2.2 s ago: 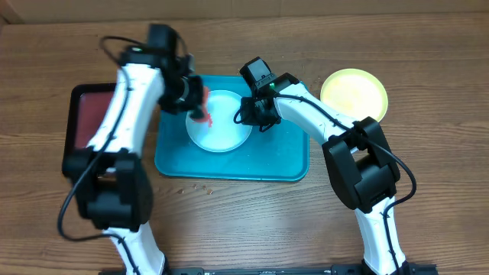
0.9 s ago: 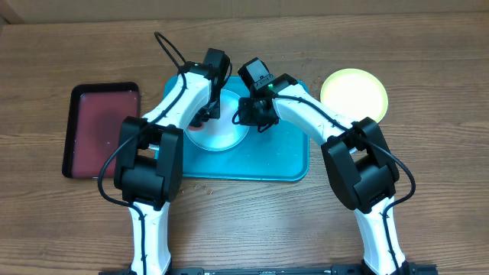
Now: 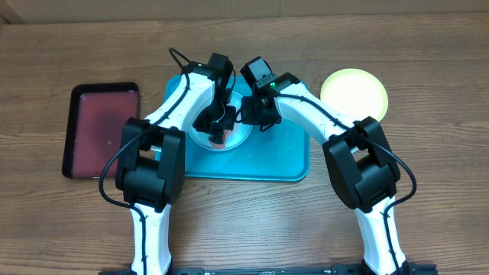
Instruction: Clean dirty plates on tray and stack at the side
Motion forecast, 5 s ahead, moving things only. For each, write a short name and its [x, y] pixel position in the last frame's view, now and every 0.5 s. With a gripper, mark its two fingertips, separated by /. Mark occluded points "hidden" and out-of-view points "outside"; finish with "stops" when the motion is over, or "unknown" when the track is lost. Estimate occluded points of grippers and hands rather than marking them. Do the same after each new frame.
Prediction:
light blue plate: [219, 120] [217, 119] [217, 119] [214, 123] [219, 119] [220, 120] [219, 121] [216, 123] [213, 120] [218, 96] [223, 92]
red and green sponge: [219, 137] [211, 121] [219, 122] [198, 127] [204, 120] [215, 128] [211, 132] [168, 121] [106, 125] [99, 137] [100, 138]
robot's left gripper: [216, 133]/[216, 133] [208, 110]/[209, 110] [224, 121]/[224, 121] [180, 120]/[181, 120] [205, 113]/[205, 113] [220, 126]/[220, 126] [204, 138]/[205, 138] [174, 108]/[174, 108] [95, 121]/[95, 121] [91, 133]/[91, 133] [92, 132]/[93, 132]
robot's right gripper: [256, 122]/[256, 122] [255, 122]/[255, 122] [255, 122]/[255, 122] [250, 125]/[250, 125] [256, 122]/[256, 122] [256, 122]/[257, 122] [255, 122]/[255, 122] [254, 123]/[254, 123] [250, 117]/[250, 117] [246, 80]/[246, 80] [238, 57]/[238, 57]

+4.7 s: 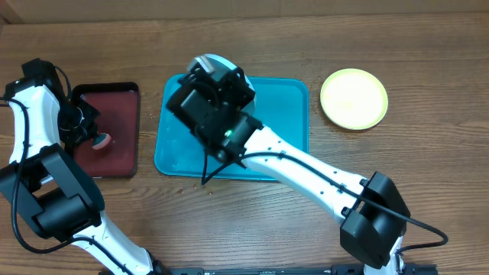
light blue plate: [221, 86] [224, 94] [268, 89] [346, 80] [362, 92] [355, 98] stops
red and green sponge: [99, 138] [100, 138] [101, 137] [101, 137] [101, 137] [101, 135] [111, 134] [112, 131] stops
robot's left gripper: [91, 133]/[91, 133] [93, 132]/[93, 132] [93, 132]/[93, 132] [93, 132]/[93, 131] [93, 132]/[93, 131] [91, 128]/[92, 128] [103, 127]/[106, 123] [96, 135]/[109, 118] [69, 119]/[92, 92] [103, 152]/[134, 130] [101, 157]/[136, 134]
robot's right gripper: [241, 74]/[241, 74] [242, 66]/[242, 66] [293, 81]/[293, 81] [399, 97]/[399, 97] [396, 103]/[396, 103] [360, 100]/[380, 112] [300, 89]/[332, 94] [294, 91]/[330, 94] [319, 112]/[361, 116] [347, 169]/[392, 171] [350, 171]/[395, 173]

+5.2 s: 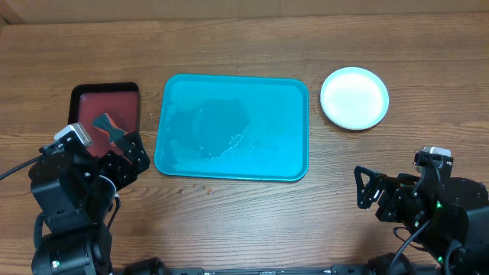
robot's left gripper: [101, 157]/[136, 134] [104, 162]/[139, 139] [105, 163]/[139, 139] [105, 163]/[139, 139] [105, 163]/[139, 139] [105, 163]/[139, 139] [105, 163]/[139, 139] [107, 163]/[141, 140] [115, 166]/[156, 150] [124, 156]/[169, 154] [114, 156]/[159, 152]
robot's right gripper: [350, 171]/[395, 173] [352, 170]/[398, 173] [345, 166]/[387, 163] [337, 160]/[375, 153] [344, 156]/[384, 151] [347, 156]/[389, 150] stops

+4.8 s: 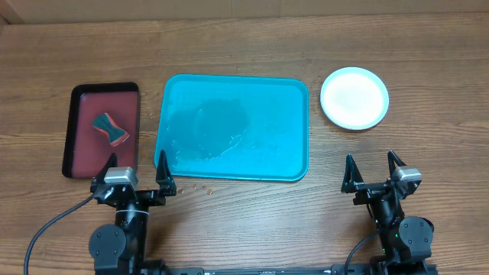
robot's left gripper: [117, 155]/[162, 152] [118, 158]/[162, 155] [123, 165]/[163, 159] stops

